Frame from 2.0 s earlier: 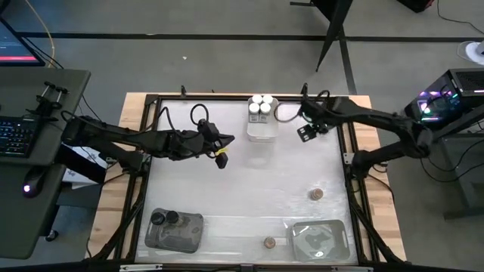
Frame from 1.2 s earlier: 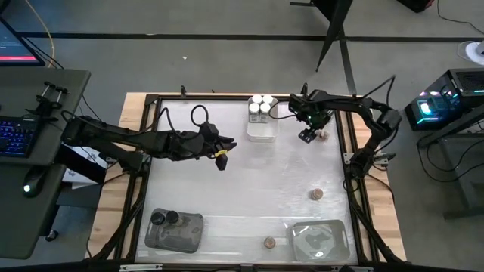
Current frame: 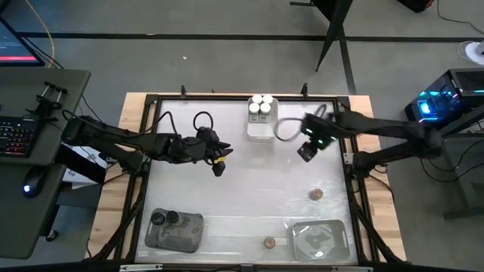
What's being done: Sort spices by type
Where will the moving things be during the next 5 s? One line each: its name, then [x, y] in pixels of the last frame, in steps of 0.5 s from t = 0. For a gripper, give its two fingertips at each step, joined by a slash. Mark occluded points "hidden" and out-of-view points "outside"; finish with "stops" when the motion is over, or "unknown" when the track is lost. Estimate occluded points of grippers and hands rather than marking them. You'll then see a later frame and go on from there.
brown spice jar: hidden [306, 199] [302, 240] hidden hidden [308, 240] stops
robot's left gripper: [231, 145]/[233, 149] [231, 138]/[233, 141] [231, 133]/[233, 136] [231, 133]/[233, 137] stops
robot's right gripper: [305, 152]/[311, 146] [299, 207]/[302, 202] [296, 241]/[300, 235] [295, 238]/[302, 230] [306, 236]/[315, 227] [318, 232]/[319, 231] [321, 200]/[329, 196] [314, 197]/[326, 190] [314, 194]/[325, 186] [312, 197]/[323, 190] [318, 195]/[325, 190]

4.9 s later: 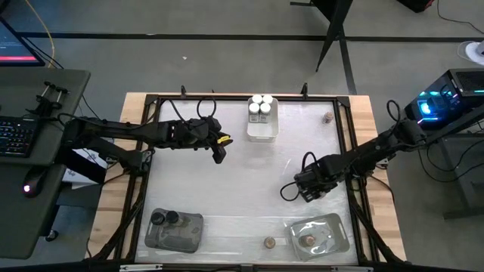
brown spice jar: [319, 193] hidden hidden hidden hidden hidden hidden [299, 231] stops
robot's right gripper: [317, 196]/[324, 191] [316, 205]/[323, 199] [318, 235]/[325, 229] [311, 239]/[317, 232] [302, 233]/[308, 226] [297, 236]/[304, 227] [309, 232]/[316, 222] [307, 130]/[318, 127] [323, 111]/[334, 114] [326, 115]/[336, 118] [325, 116]/[334, 120]

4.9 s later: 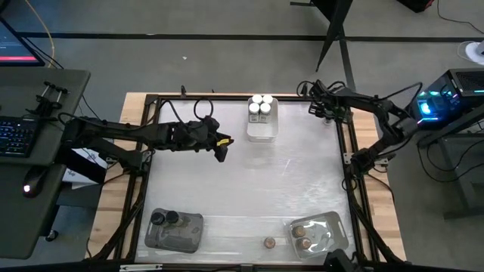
brown spice jar: [327, 118] [329, 116] hidden [318, 243] hidden hidden hidden hidden hidden [308, 227] [308, 227]
robot's right gripper: [324, 117]/[334, 120] [326, 115]/[333, 118] [301, 137]/[308, 135] [314, 215]/[318, 211] [312, 241]/[318, 236] [310, 233]/[315, 228] [307, 233]/[313, 227] [305, 226]/[312, 220] [306, 230]/[315, 223] [319, 230]/[327, 220] [334, 198]/[335, 198]

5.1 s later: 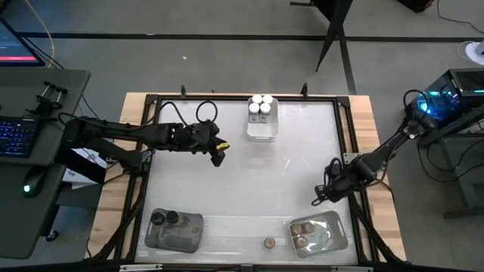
robot's left gripper: [227, 143]/[229, 146] [226, 141]/[229, 144] [225, 142]/[227, 145] [220, 144]/[223, 147] [215, 150]/[217, 153] [215, 151]/[217, 154] [216, 152]/[217, 155] [216, 151]/[217, 155] [216, 151]/[217, 155] [219, 147]/[221, 150] [224, 143]/[226, 146]
robot's right gripper: [332, 197]/[332, 197] [333, 210]/[333, 210] [343, 213]/[343, 213] [291, 192]/[293, 191] [275, 229]/[271, 209] [272, 246]/[271, 225] [272, 251]/[269, 231] [268, 249]/[266, 231] [274, 242]/[272, 231] [298, 206]/[300, 195] [326, 244]/[326, 233]

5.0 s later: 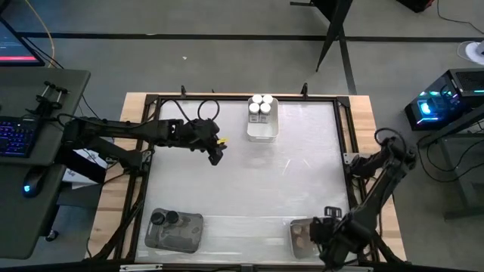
robot's left gripper: [224, 143]/[226, 146] [226, 141]/[228, 144] [225, 141]/[228, 144] [225, 141]/[227, 144] [225, 142]/[227, 144] [222, 126]/[223, 129] [207, 144]/[207, 144] [195, 140]/[195, 140] stops
robot's right gripper: [326, 244]/[326, 233] [311, 250]/[310, 239] [307, 250]/[307, 238] [307, 251]/[307, 237] [316, 260]/[314, 244] [311, 206]/[314, 194] [276, 160]/[276, 160] [293, 141]/[293, 141] [297, 150]/[297, 150] [304, 152]/[304, 152] [303, 145]/[303, 145]

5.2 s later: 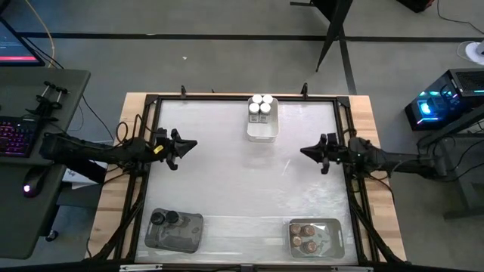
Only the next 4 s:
robot's left gripper: [197, 143]/[197, 143] [196, 143]/[196, 143] [181, 129]/[181, 129] [186, 138]/[186, 138] [191, 151]/[191, 151] stops

